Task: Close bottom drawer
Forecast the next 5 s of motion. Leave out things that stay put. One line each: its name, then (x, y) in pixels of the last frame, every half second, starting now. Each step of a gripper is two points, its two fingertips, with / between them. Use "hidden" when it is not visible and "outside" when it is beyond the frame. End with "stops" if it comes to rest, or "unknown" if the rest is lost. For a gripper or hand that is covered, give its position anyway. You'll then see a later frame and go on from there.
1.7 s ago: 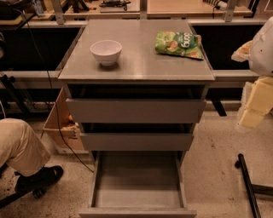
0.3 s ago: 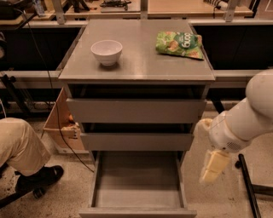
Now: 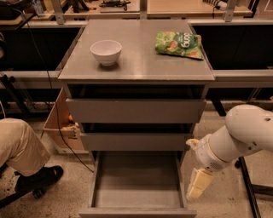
robot gripper: (187, 142)/(190, 198) (182, 150)/(185, 205) (173, 163)/(177, 215) (166, 170)/(168, 216) (160, 175)/(161, 216) (156, 180)/(156, 216) (154, 184)/(154, 216) (154, 186)/(152, 216) (153, 186)/(151, 216) (148, 186)/(145, 216) (143, 190)/(141, 212)

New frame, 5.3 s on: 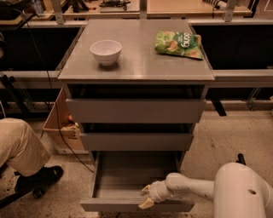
gray drawer: (138, 178) (137, 170) (137, 167) (137, 167) (137, 166) (137, 165) (137, 165) (137, 164) (137, 159) stops
robot gripper: (141, 193)/(139, 207) (139, 186)/(138, 195) (137, 183)/(136, 191) (135, 182)/(134, 190) (134, 181)/(134, 188) (130, 165)/(129, 188) (127, 159)/(126, 185) (125, 166)/(126, 182) (125, 171)/(125, 175) (127, 172)/(126, 176) (130, 176)/(130, 180)

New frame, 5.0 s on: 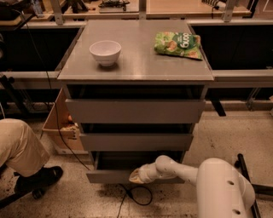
gray drawer: (137, 158) (137, 158) (137, 158) (137, 158) (137, 158) (137, 156) (137, 153) (137, 151) stops
robot gripper: (130, 176)/(130, 180) (134, 181)/(134, 184) (132, 183)/(132, 186) (131, 183)/(131, 186) (131, 180)/(131, 183) (131, 176)/(131, 179) (129, 172)/(129, 174) (127, 168)/(127, 171) (125, 165)/(125, 167) (123, 165)/(123, 167) (121, 164)/(120, 166)

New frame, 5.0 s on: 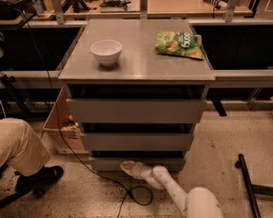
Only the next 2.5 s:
robot gripper: (121, 164)/(120, 166) (120, 162)/(120, 165) (129, 161)/(129, 164) (143, 161)/(142, 163) (161, 159)/(161, 162) (176, 158)/(175, 161)

